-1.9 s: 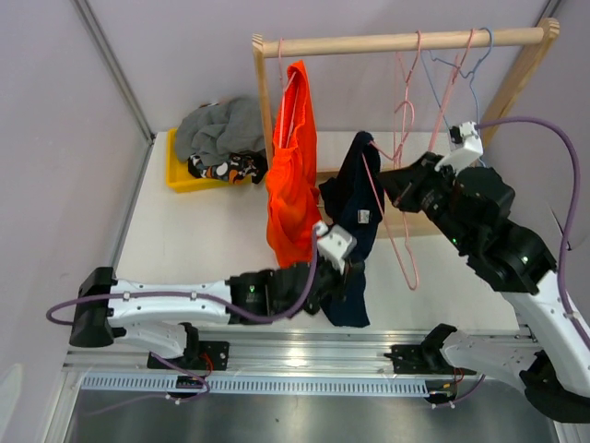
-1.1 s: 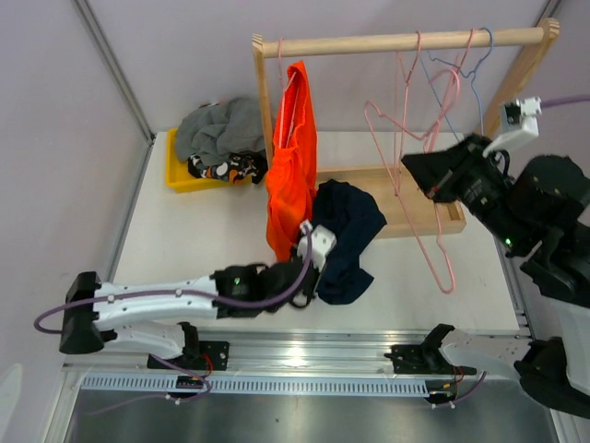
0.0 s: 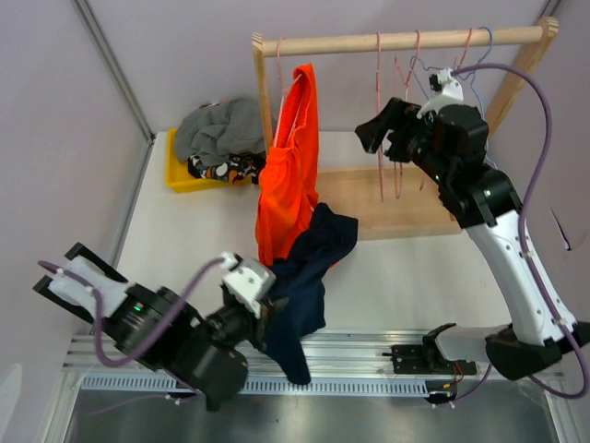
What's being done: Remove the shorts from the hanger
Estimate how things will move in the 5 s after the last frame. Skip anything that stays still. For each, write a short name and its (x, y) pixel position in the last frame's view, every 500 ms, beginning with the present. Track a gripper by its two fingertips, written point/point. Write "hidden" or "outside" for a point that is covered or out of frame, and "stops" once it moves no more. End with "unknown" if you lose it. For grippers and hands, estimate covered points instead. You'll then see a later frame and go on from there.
navy shorts: (305, 284) (226, 218) (191, 228) (152, 202) (99, 160) (177, 119) (202, 128) (204, 139) (201, 141) (197, 150) (194, 158)
orange shorts: (289, 175) (281, 185) (278, 179) stops
pink wire hanger: (380, 116) (360, 113) (359, 113) (360, 113) (361, 114) (365, 114) (362, 114) (367, 114) (370, 114) (376, 114) (378, 111)
robot's left gripper: (284, 293)/(284, 293) (175, 157)/(175, 157) (146, 115)/(146, 115) (84, 90)/(84, 90) (71, 50)/(71, 50) outside (193, 75)/(193, 75) (199, 115)/(224, 104) (161, 105)/(194, 95) (177, 181)/(210, 177) (180, 210)/(212, 209)
robot's right gripper: (360, 128)/(389, 134) (372, 162)/(406, 169) (366, 170)/(399, 176) (363, 178)/(395, 183) (354, 189)/(385, 193) (350, 204)/(380, 208) (350, 204)/(379, 208) (354, 203)/(384, 207) (367, 183)/(401, 186) (286, 104)/(325, 102) (247, 129)/(281, 126)

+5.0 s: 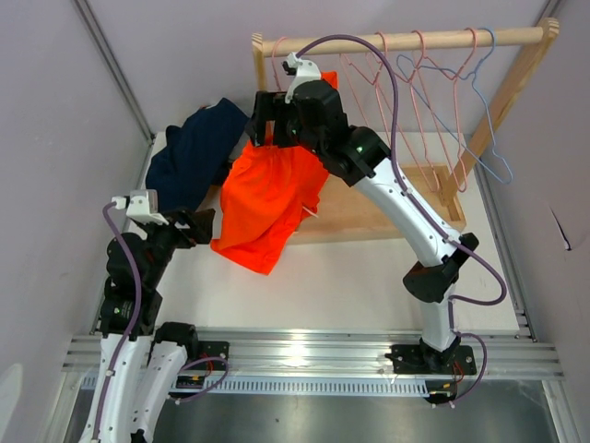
navy shorts: (194, 158) (194, 158) (194, 158) (194, 158) (194, 158) (194, 158) (193, 158) (187, 162) (175, 170) stops
orange shorts: (276, 179) (278, 181) (284, 175) (290, 170) (302, 175) (308, 180) (308, 192) (309, 214) (305, 250) (303, 254) (263, 262)
pink wire hanger: (378, 111) (385, 111) (387, 111) (389, 111) (391, 111) (391, 111) (390, 114) (389, 129) (388, 144) (370, 130) (376, 135)
pink wire hanger: (280, 111) (284, 111) (282, 111) (290, 102) (302, 104) (309, 113) (322, 124) (342, 145) (359, 170) (342, 137) (357, 140)
wooden clothes rack: (395, 135) (395, 135) (395, 135) (395, 135) (395, 135) (395, 135) (395, 136) (394, 144) (385, 155) (375, 154) (374, 154)
robot's left gripper: (180, 210)/(212, 209) (182, 211)/(214, 209) (205, 198)/(236, 207) (278, 198)/(299, 225) (308, 194)/(321, 206) (313, 260)/(313, 260) (317, 291)/(317, 291) (304, 215)/(304, 215) (298, 203)/(298, 203) (303, 257)/(303, 257) (217, 237)/(217, 238)
robot's right gripper: (247, 129)/(281, 126) (262, 129)/(266, 129) (278, 125)/(279, 125) (287, 113)/(288, 113) (301, 116)/(302, 116) (305, 120)/(306, 120) (316, 120)/(317, 120) (325, 161)/(326, 162) (344, 179)/(345, 179) (325, 146)/(326, 146) (345, 144)/(345, 144)

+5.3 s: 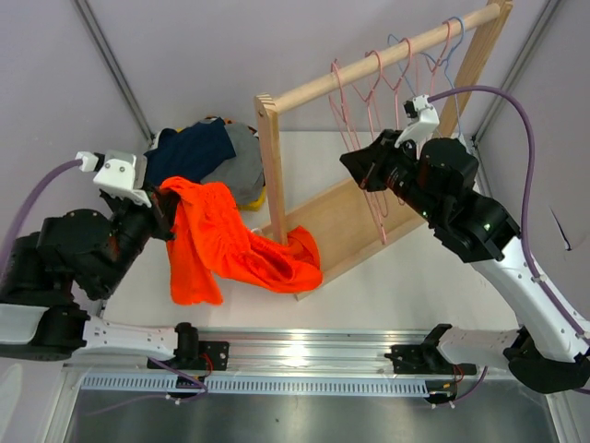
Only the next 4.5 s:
orange shorts: (231, 245) (230, 235) (173, 165) (179, 143) (188, 170) (193, 167) stops
pink wire hanger: (379, 135) (383, 138) (380, 124) (386, 124) (382, 124) (387, 124) (386, 124) stops
pink wire hanger: (359, 150) (360, 162) (328, 141) (315, 140) (318, 137) (321, 147) (327, 152) stops
robot's left gripper: (177, 186)/(177, 186) (161, 159)/(161, 159) (119, 34)/(119, 34) (168, 28)/(168, 28) (207, 141)/(209, 141) (189, 129)/(217, 118) (150, 147)/(186, 139) (168, 229)/(202, 227) (171, 232)/(205, 230) (190, 229)/(221, 229)
robot's right gripper: (344, 156)/(345, 156) (346, 166)/(347, 166) (338, 182)/(368, 185) (332, 215)/(359, 217) (329, 215)/(355, 215) (338, 215)/(363, 214) (357, 215)/(384, 211) (389, 235)/(419, 234) (405, 237)/(437, 240) (409, 239)/(442, 240)

